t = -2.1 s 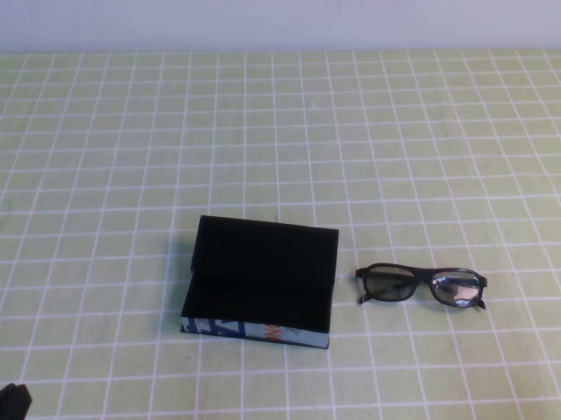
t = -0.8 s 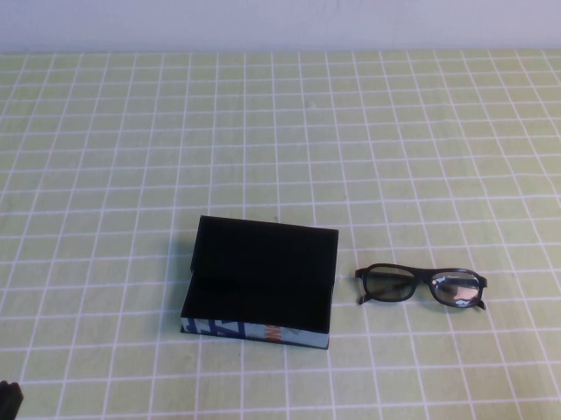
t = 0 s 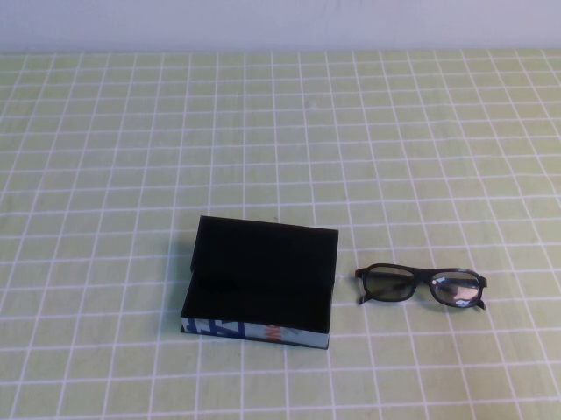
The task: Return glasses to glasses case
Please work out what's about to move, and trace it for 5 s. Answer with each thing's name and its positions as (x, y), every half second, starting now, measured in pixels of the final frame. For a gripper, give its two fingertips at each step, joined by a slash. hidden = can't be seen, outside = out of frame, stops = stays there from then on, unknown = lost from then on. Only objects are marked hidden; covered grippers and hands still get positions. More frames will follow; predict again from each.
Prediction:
black-framed glasses: (422, 285) (422, 285) (422, 285) (422, 285) (422, 285) (422, 285) (422, 285) (403, 238) (330, 215) (262, 263) (261, 297)
robot's left gripper: outside outside outside outside (17, 242)/(17, 242) (23, 290)/(23, 290) (23, 303)/(23, 303) (23, 304)/(23, 304) (23, 309)/(23, 309) (23, 313)/(23, 313) (22, 319)/(22, 319)
robot's right gripper: outside outside outside outside (537, 211)/(537, 211) (424, 263)/(438, 236) (411, 294)/(425, 268) (414, 266)/(415, 263) (322, 193)/(324, 191) (245, 277)/(246, 274) (253, 285)/(254, 279)

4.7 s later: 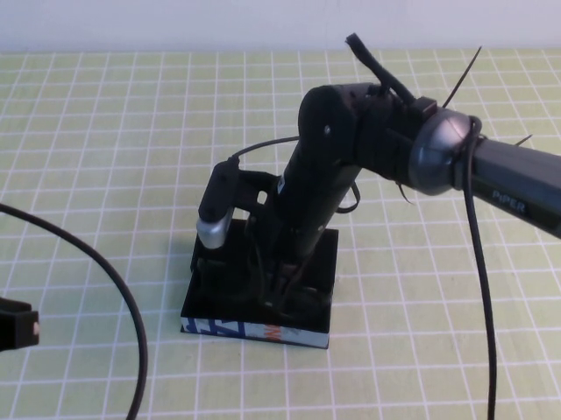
black-framed glasses: (262, 288) (260, 302) (259, 305) (259, 305) (259, 305) (260, 304) (261, 305) (260, 311) hidden hidden hidden
black glasses case with patterned side: (260, 282) (260, 282) (260, 282) (260, 282) (260, 282) (262, 279) (265, 281) (259, 304) stops
robot's left gripper: (22, 318)/(22, 318) (22, 319)/(22, 319) (75, 327)/(75, 327) (186, 326)/(186, 326) (240, 338)/(240, 338) (243, 337)/(243, 337) (243, 335)/(243, 335) (182, 347)/(182, 347) (67, 282)/(67, 282) (38, 326)/(38, 327) (42, 358)/(42, 358)
robot's right gripper: (255, 291)/(256, 288) (253, 287)/(255, 277) (255, 230)/(256, 228) (309, 163)/(309, 163) (303, 192)/(303, 192) (297, 220)/(297, 220) (274, 238)/(274, 238) (235, 269)/(235, 269) (241, 287)/(241, 287) (253, 233)/(253, 233) (398, 14)/(398, 14)

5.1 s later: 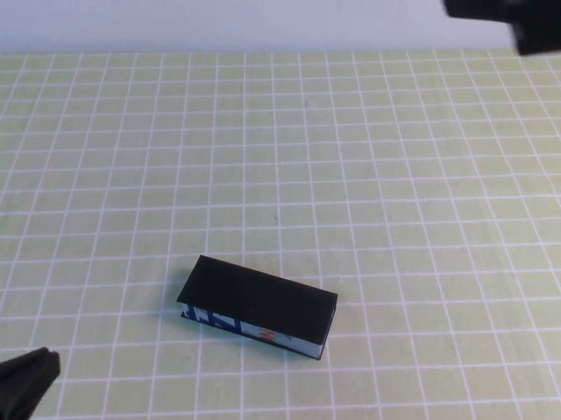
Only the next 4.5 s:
robot's left gripper: (51, 362)/(51, 362) (61, 367)/(61, 367) (61, 365)/(61, 365) (62, 367)/(62, 367) outside outside stops

